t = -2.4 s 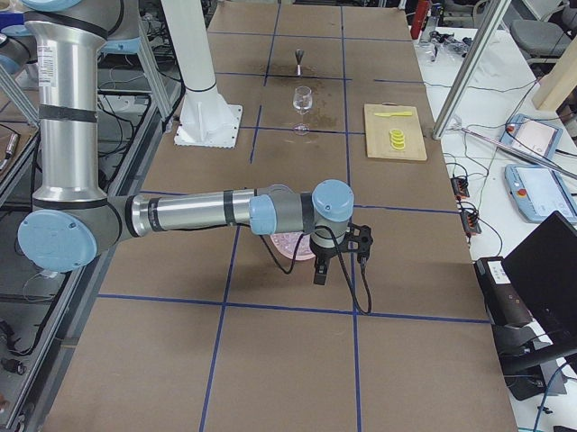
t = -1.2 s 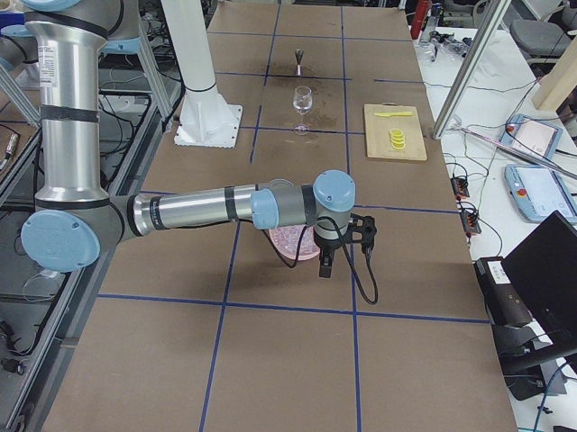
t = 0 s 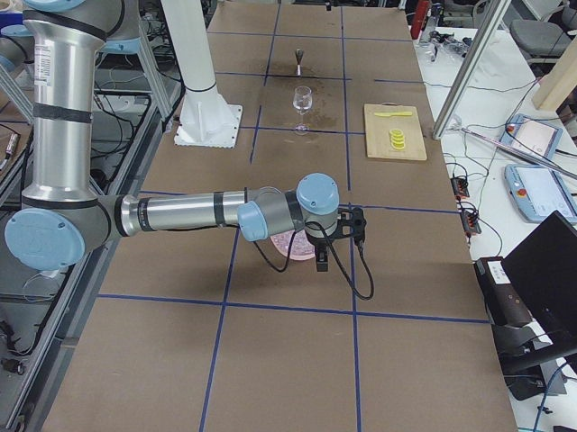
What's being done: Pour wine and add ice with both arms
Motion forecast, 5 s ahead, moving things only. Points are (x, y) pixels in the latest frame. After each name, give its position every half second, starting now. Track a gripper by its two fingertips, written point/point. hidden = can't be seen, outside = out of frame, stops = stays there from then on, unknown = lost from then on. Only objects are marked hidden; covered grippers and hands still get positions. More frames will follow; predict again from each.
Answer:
robot's left gripper: (335, 10)/(328, 14) (333, 24)/(327, 28) (319, 46)/(315, 53) (312, 38)/(308, 45) (305, 40)/(302, 49) (302, 41)/(299, 50) (300, 45)/(297, 54) (298, 49)/(295, 59) (298, 57)/(295, 66) (298, 62)/(295, 70) (298, 64)/(296, 70)

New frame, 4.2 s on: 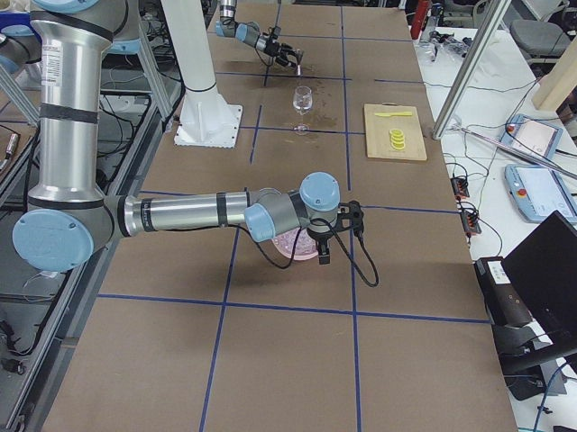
robot's left gripper: (298, 59)/(295, 68) (298, 63)/(295, 71) (298, 64)/(296, 70) (299, 63)/(297, 70) (299, 63)/(297, 70) (300, 64)/(298, 70) (301, 66)/(300, 68) (302, 64)/(302, 66) (305, 61)/(304, 63) stops

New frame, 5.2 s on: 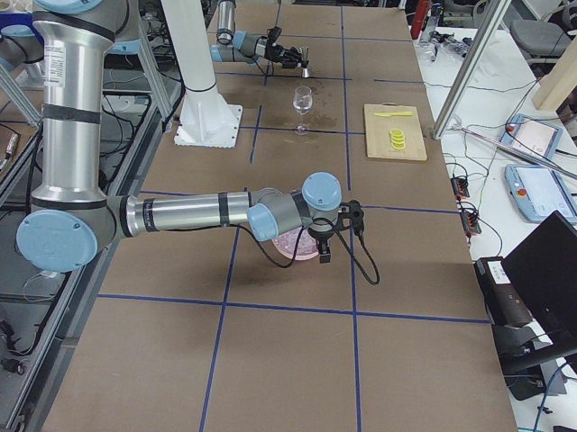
steel jigger: (305, 61) (306, 62) (307, 63) (306, 65) (306, 67) (305, 71) (305, 73) (306, 74) (309, 72) (311, 68) (312, 60)
robot's left gripper: (308, 66)/(306, 68) (310, 66)/(308, 69) (312, 67)/(311, 70) (313, 69)/(311, 73) (312, 73)/(311, 77) (312, 75)/(311, 80) (312, 78)/(311, 82) (313, 78)/(311, 82) (314, 75)/(313, 79) (315, 72)/(314, 76) (317, 63)/(316, 67)
robot's right gripper: (319, 228)/(323, 256) (318, 228)/(323, 256) (318, 229)/(322, 257) (317, 229)/(322, 257) (317, 229)/(322, 256) (317, 229)/(322, 257) (318, 228)/(322, 256) (321, 227)/(325, 255) (322, 230)/(327, 258) (326, 232)/(330, 260) (330, 231)/(335, 259)

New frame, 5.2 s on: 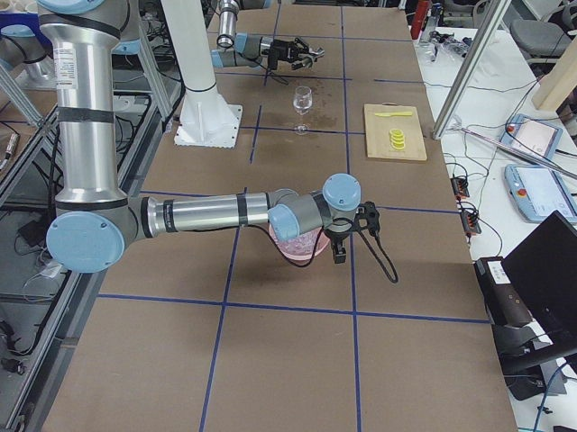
steel jigger: (313, 57) (313, 45) (313, 33) (311, 39) (311, 44) (311, 46) (311, 47) (310, 48) (307, 49) (303, 52) (300, 54)
robot's left gripper: (318, 58)/(317, 62) (317, 46)/(317, 51) (317, 34)/(317, 38) (316, 41)/(315, 45) (315, 48)/(313, 51) (314, 52)/(312, 55) (313, 53)/(311, 55) (312, 52)/(311, 54) (310, 49)/(309, 51) (304, 57)/(302, 59) (302, 58)/(301, 60)
robot's right gripper: (332, 229)/(337, 257) (334, 222)/(341, 249) (335, 217)/(341, 244) (336, 217)/(343, 244) (336, 218)/(343, 244) (336, 218)/(343, 245) stops

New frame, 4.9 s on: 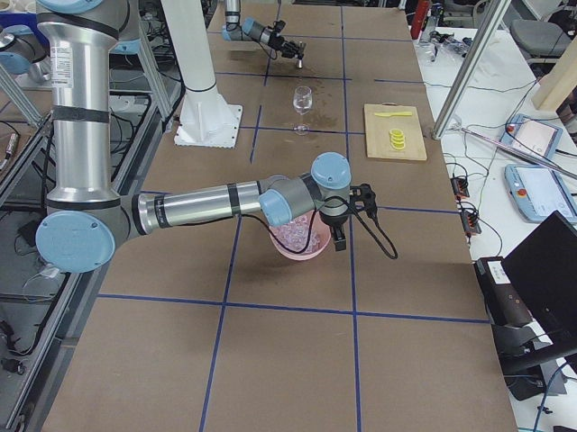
robot's left gripper: (302, 58)/(301, 60) (301, 59)/(300, 61) (300, 59)/(298, 62) (300, 56)/(295, 64) (300, 54)/(295, 62) (300, 52)/(295, 59) (300, 50)/(295, 56) (301, 42)/(296, 49) (306, 33)/(300, 40) (327, 23)/(321, 32) (354, 13)/(347, 24)
robot's right gripper: (332, 219)/(339, 246) (331, 220)/(338, 247) (331, 219)/(338, 246) (332, 218)/(338, 245) (333, 215)/(338, 242) (335, 210)/(338, 237) (336, 208)/(338, 235) (335, 209)/(337, 236) (335, 210)/(337, 237) (336, 211)/(338, 238) (340, 208)/(343, 234)

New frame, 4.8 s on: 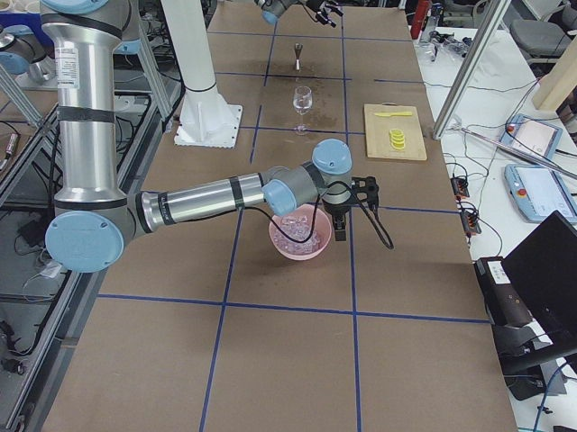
clear ice cube: (298, 234) (298, 234) (298, 234) (298, 234) (298, 234) (299, 230) (308, 186) (312, 150) (307, 125) (303, 100) (301, 92)
robot's left gripper: (341, 19)/(335, 29) (354, 9)/(347, 19) (341, 14)/(336, 21) (334, 14)/(330, 20) (332, 13)/(328, 19) (328, 12)/(324, 18) (327, 11)/(322, 16) (325, 11)/(321, 16) (324, 11)/(319, 16) stops
robot's right gripper: (338, 211)/(341, 237) (334, 205)/(335, 230) (313, 205)/(311, 228) (299, 217)/(295, 239) (298, 225)/(295, 244) (300, 228)/(299, 234) (308, 190)/(307, 196) (314, 128)/(313, 134) (305, 89)/(303, 94) (301, 84)/(300, 89) (303, 81)/(300, 91)

